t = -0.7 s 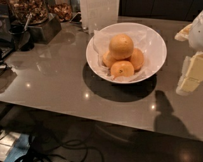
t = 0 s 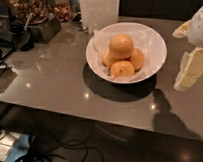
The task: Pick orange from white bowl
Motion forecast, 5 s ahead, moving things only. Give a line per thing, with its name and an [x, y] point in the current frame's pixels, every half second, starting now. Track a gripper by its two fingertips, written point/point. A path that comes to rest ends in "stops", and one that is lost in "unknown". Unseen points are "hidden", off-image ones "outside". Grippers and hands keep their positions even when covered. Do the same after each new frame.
robot gripper: [179, 89]/[173, 35] [169, 81]/[162, 32] [158, 74]/[151, 30] [149, 68]/[141, 28] [141, 65]/[133, 28] [132, 62]/[125, 28] [127, 62]/[120, 30] [123, 61]/[117, 33] [120, 59]/[118, 37] stops

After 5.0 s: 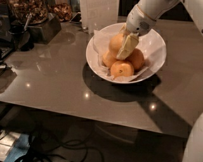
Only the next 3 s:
large orange: [121, 46] [122, 46] [122, 46] [123, 46] [128, 48] [135, 51] [142, 55]
robot gripper: [120, 58]/[118, 37] [121, 58]/[119, 37] [121, 58]/[119, 37] [122, 58]/[121, 36] [127, 61]/[125, 37] [133, 66]/[131, 39] [138, 72]/[137, 41]

